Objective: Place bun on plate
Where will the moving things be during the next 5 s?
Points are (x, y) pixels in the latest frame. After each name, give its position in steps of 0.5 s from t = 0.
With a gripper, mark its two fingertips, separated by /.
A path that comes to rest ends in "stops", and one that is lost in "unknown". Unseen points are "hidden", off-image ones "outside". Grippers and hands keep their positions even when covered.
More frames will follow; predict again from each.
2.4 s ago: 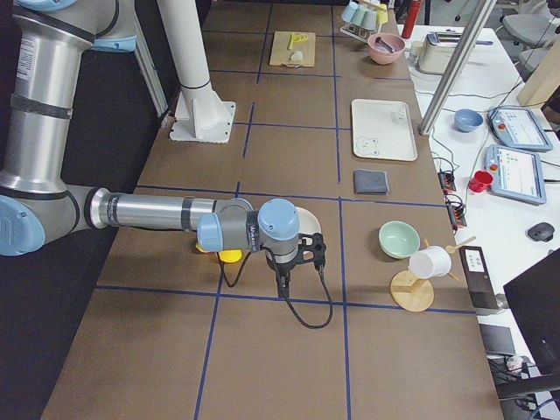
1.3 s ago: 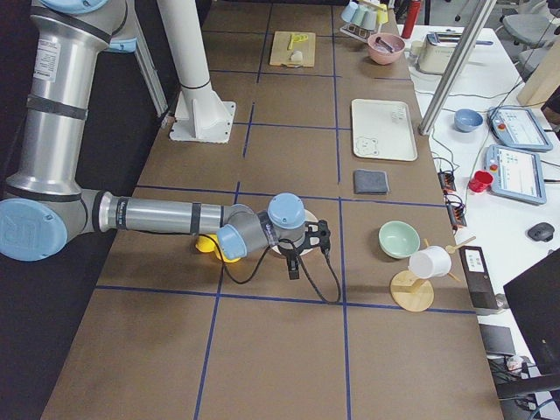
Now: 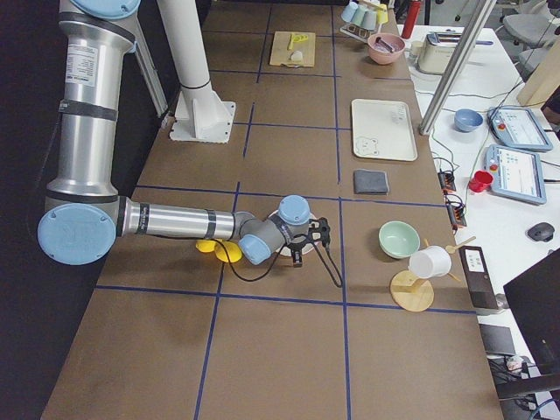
round cream plate: (293, 231) (296, 226) (300, 219) (311, 185) (315, 148) (307, 118) (304, 118) stops
left gripper: (297, 266)/(297, 261) (300, 258)/(300, 254) (302, 249)/(302, 246) (312, 209)/(312, 206) (314, 169)/(314, 165) (309, 139)/(309, 136) (313, 147)/(313, 143) (318, 155)/(318, 150) (313, 210)/(313, 205) (308, 265)/(308, 259) (303, 295)/(303, 289)

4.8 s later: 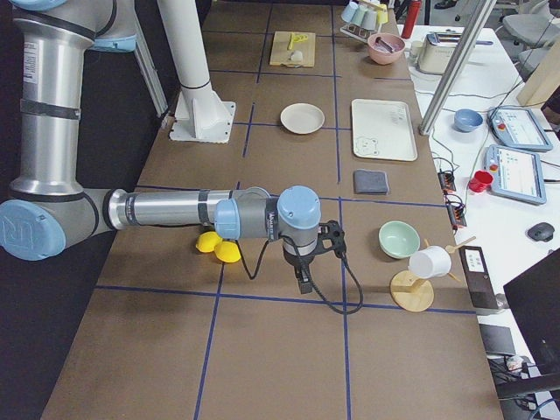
white bun: (297, 56) (297, 56) (297, 56) (297, 56) (297, 56) (297, 56) (297, 58) (297, 76) (298, 92) (298, 103) (298, 114)
left gripper: (305, 293)/(305, 287) (301, 297)/(301, 291) (297, 301)/(297, 295) stops
right gripper: outside outside (313, 26)/(313, 22) (306, 41)/(306, 36) (298, 56)/(298, 51) (297, 58)/(297, 53) (298, 60)/(298, 56) (298, 79)/(298, 75) (299, 93)/(299, 89) (299, 103)/(299, 98) (299, 112)/(299, 107)

